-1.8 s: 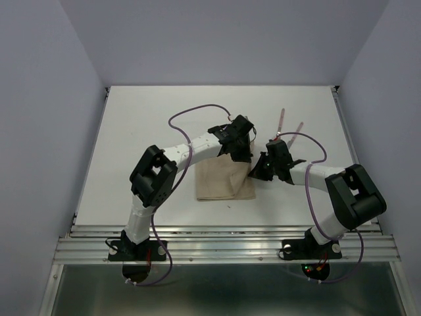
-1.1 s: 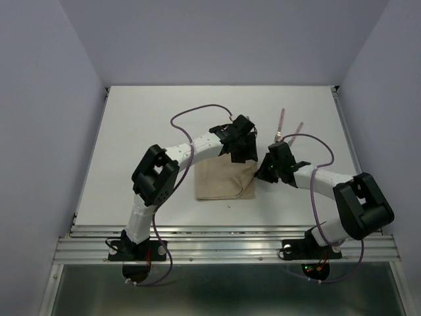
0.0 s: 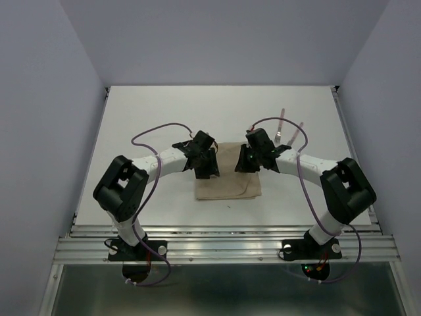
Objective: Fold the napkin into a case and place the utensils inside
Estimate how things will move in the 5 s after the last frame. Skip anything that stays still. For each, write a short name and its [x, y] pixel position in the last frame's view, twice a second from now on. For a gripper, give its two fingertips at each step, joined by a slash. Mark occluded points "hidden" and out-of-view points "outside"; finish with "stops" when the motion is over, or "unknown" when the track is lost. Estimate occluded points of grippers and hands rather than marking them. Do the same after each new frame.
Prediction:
robot's left gripper: [210, 177]/[219, 175] [210, 179]/[219, 177] [208, 184]/[212, 183] [205, 189]/[206, 188] [204, 194]/[205, 194] [196, 149]/[198, 149] [199, 146]/[200, 146] [198, 145]/[199, 145] [183, 144]/[187, 142] [181, 151]/[185, 150] [182, 152]/[186, 150]
robot's right gripper: [235, 170]/[237, 170] [250, 183]/[252, 183] [253, 189]/[254, 189] [253, 184]/[254, 184] [254, 189]/[255, 189] [254, 155]/[257, 156] [252, 144]/[253, 144] [260, 145]/[260, 145] [263, 181]/[267, 182] [257, 192]/[261, 193] [258, 191]/[261, 192]

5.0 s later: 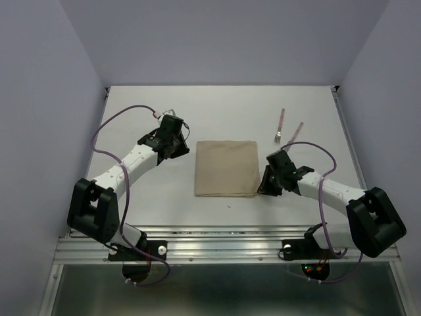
robot's left gripper: [182, 152]/[186, 150] [184, 154]/[188, 152] [184, 155]/[188, 153] [185, 155]/[189, 153] [185, 156]/[189, 155] [184, 158]/[188, 157] [184, 158]/[188, 157] [186, 160]/[191, 159] [185, 160]/[190, 159] [183, 160]/[188, 158] [182, 161]/[187, 160]
robot's right gripper: [258, 191]/[261, 192] [258, 188]/[260, 189] [257, 187]/[260, 189] [257, 188]/[257, 188] [255, 184]/[255, 184] [246, 174]/[246, 174] [252, 177]/[252, 177] [255, 185]/[255, 185] [238, 165]/[238, 165] [221, 152]/[221, 152] [215, 147]/[215, 147]

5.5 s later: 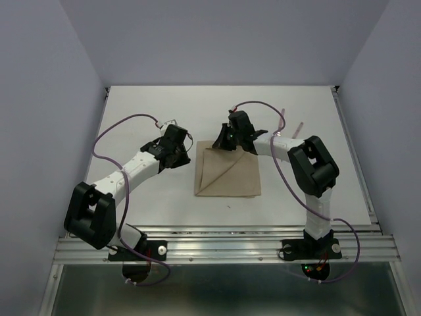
robot's left gripper: [181, 162]/[186, 161] [181, 163]/[186, 161] [183, 164]/[188, 162] [206, 170]/[206, 170] [212, 176]/[212, 176] [210, 174]/[210, 174] [206, 179]/[206, 179] [207, 173]/[207, 173] [206, 177]/[206, 177] [204, 187]/[204, 187] [201, 190]/[201, 190]
robot's right gripper: [212, 147]/[212, 147] [210, 146]/[210, 146] [211, 142]/[216, 143] [234, 142]/[234, 142] [249, 146]/[249, 146] [251, 139]/[251, 139] [251, 143]/[251, 143] [252, 132]/[252, 132] [249, 136]/[249, 136] [240, 149]/[240, 149] [245, 160]/[245, 160]

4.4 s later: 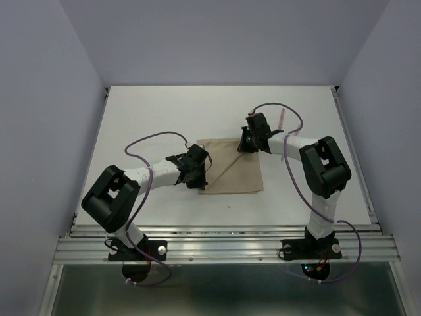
beige cloth napkin: [230, 167] [231, 172] [232, 176] [232, 176] [233, 176] [236, 172] stops
robot's left gripper: [204, 187]/[204, 187] [202, 188]/[202, 188] [201, 179]/[201, 179] [198, 175]/[199, 175] [195, 188]/[195, 188] [207, 195]/[207, 195] [178, 173]/[178, 173] [180, 175]/[181, 175] [181, 175]/[181, 175] [181, 172]/[182, 172] [173, 165]/[174, 164]
robot's right gripper: [239, 149]/[239, 149] [243, 156]/[243, 156] [250, 144]/[253, 144] [248, 151]/[252, 152] [240, 158]/[244, 158] [232, 144]/[237, 144] [222, 173]/[226, 173] [217, 191]/[221, 190] [218, 192]/[221, 191] [216, 190]/[222, 188] [207, 165]/[217, 161]

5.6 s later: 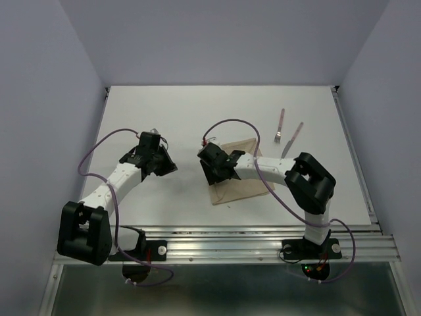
robot's left gripper: [174, 169]/[176, 168] [176, 169]/[178, 168] [181, 170]/[195, 163] [197, 165]/[211, 159] [204, 161]/[213, 157] [201, 160]/[211, 156] [175, 160]/[186, 153] [167, 168]/[178, 161] [167, 170]/[177, 162] [167, 172]/[178, 164] [181, 180]/[196, 171]
robot's right gripper: [212, 179]/[223, 174] [211, 185]/[222, 180] [212, 183]/[224, 179] [224, 172]/[238, 170] [225, 175]/[238, 173] [222, 177]/[235, 175] [210, 170]/[223, 167] [203, 162]/[216, 158] [206, 160]/[214, 157] [210, 158]/[211, 158] [211, 153]/[211, 153]

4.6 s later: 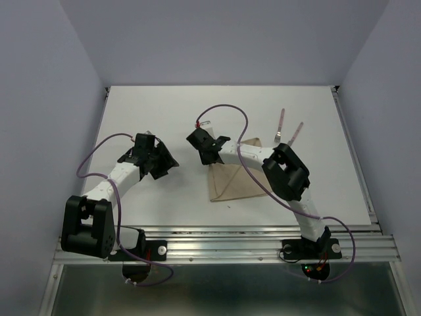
beige cloth napkin: [239, 170] [236, 168] [231, 166] [217, 161] [203, 156] [181, 148] [146, 132] [177, 156] [193, 153] [194, 148] [194, 143]
robot's left gripper: [167, 172]/[178, 164] [185, 180]/[200, 172] [204, 179]/[217, 174] [214, 182]/[218, 180] [209, 178]/[209, 178] [162, 146]/[162, 146] [137, 130]/[137, 130] [188, 163]/[188, 163] [193, 161]/[193, 161] [198, 141]/[198, 141] [195, 140]/[195, 140]
robot's right gripper: [211, 157]/[211, 157] [211, 152]/[211, 152] [209, 152]/[209, 152] [209, 150]/[209, 150] [207, 147]/[207, 147] [173, 122]/[173, 122] [156, 112]/[156, 112] [202, 145]/[202, 145] [210, 136]/[210, 136] [200, 103]/[200, 103] [190, 104]/[190, 104]

